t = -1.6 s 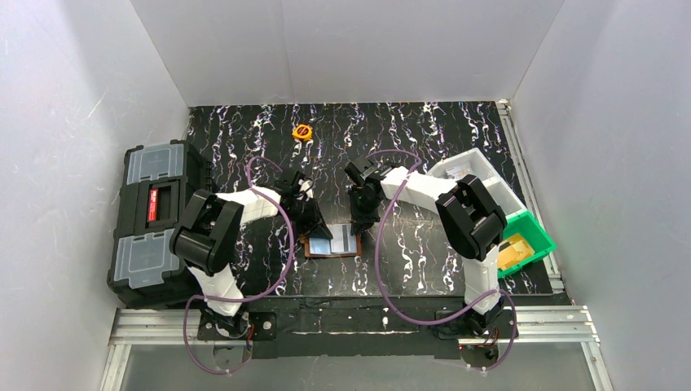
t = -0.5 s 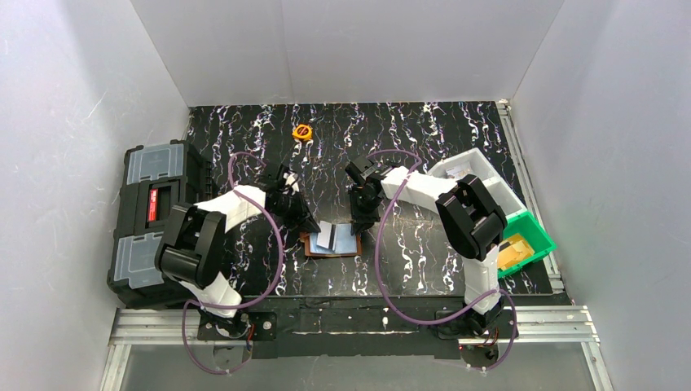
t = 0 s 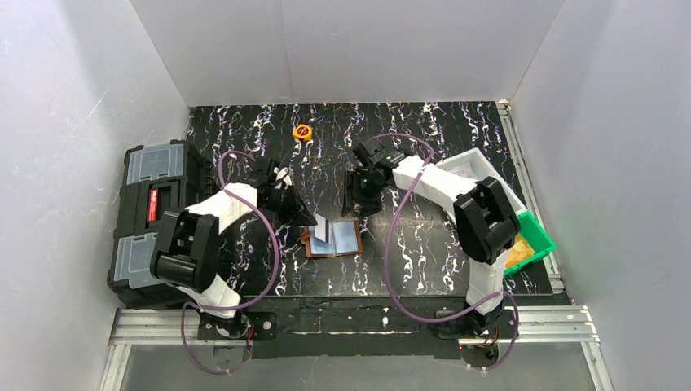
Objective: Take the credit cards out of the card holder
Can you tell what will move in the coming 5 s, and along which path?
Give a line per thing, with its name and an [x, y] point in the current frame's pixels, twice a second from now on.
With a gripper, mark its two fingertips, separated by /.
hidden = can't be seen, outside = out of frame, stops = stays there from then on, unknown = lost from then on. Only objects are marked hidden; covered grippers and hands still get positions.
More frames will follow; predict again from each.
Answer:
white card with black stripe: [322, 229] [326, 215] [331, 202] [338, 189] [371, 187] [432, 177] [458, 178] hidden hidden hidden hidden
robot's left gripper: [316, 223]/[316, 223] [321, 200]/[321, 200] [325, 185]/[325, 185] [321, 197]/[326, 187] [318, 211]/[334, 195] [323, 216]/[343, 205] [320, 221]/[341, 211] [318, 222]/[340, 213] [333, 231]/[353, 232] [335, 238]/[352, 242] [340, 239]/[340, 239]
robot's right gripper: [342, 214]/[359, 217] [337, 201]/[353, 214] [334, 182]/[338, 190] [339, 192]/[339, 192] [382, 188]/[382, 188] [444, 176]/[444, 176] [463, 171]/[464, 172] [446, 158]/[468, 173] [421, 191]/[443, 207] [414, 195]/[435, 210] [403, 196]/[425, 210]

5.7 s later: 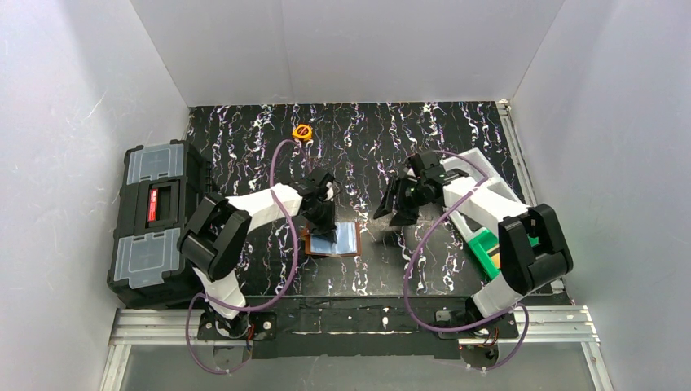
robot's left gripper: [337, 241]/[337, 241] [342, 242]/[342, 242] [342, 241]/[342, 241] [338, 243]/[340, 242] [328, 233]/[331, 232] [312, 243]/[312, 243] [314, 243]/[314, 243] [307, 234]/[307, 234] [319, 226]/[319, 226] [326, 222]/[326, 222] [337, 228]/[337, 228]
robot's right gripper: [374, 216]/[388, 224] [355, 233]/[363, 236] [349, 239]/[356, 242] [347, 239]/[352, 241] [347, 240]/[350, 241] [344, 238]/[347, 240] [329, 232]/[332, 234] [320, 236]/[323, 237] [317, 235]/[326, 239] [321, 224]/[333, 229] [351, 223]/[360, 226]

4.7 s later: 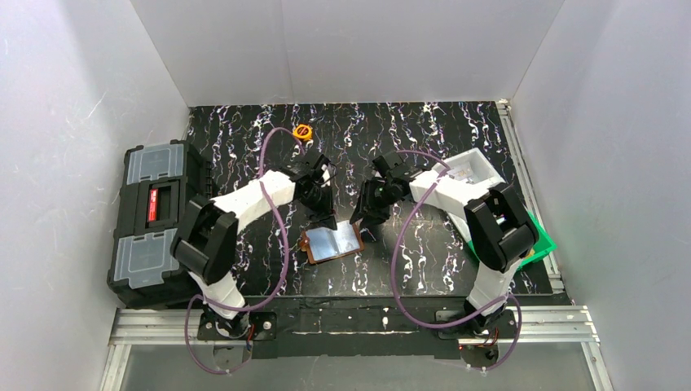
robot's left gripper: [336, 227]/[336, 227] [336, 235]/[336, 235] [335, 235]/[335, 235] [335, 235]/[335, 235] [335, 235]/[335, 235] [335, 235]/[335, 235] [335, 236]/[335, 236] [333, 229]/[334, 229] [315, 239]/[315, 239] stops
robot's right gripper: [350, 222]/[359, 226] [351, 232]/[357, 234] [351, 238]/[356, 239] [348, 230]/[358, 233] [344, 238]/[354, 241] [344, 240]/[354, 243] [339, 243]/[346, 245] [344, 243]/[345, 243] [344, 241]/[348, 242] [333, 235]/[344, 239] [322, 234]/[333, 237]

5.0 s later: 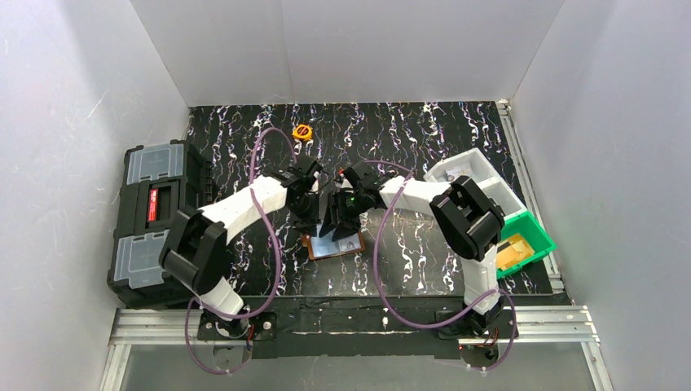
robot's left gripper: [316, 234]/[316, 234] [315, 232]/[315, 232] [338, 225]/[341, 225] [338, 237]/[341, 235] stops
robot's right gripper: [319, 235]/[332, 240] [314, 233]/[332, 240] [345, 226]/[357, 230] [353, 234]/[359, 235] [354, 240]/[358, 240] stops

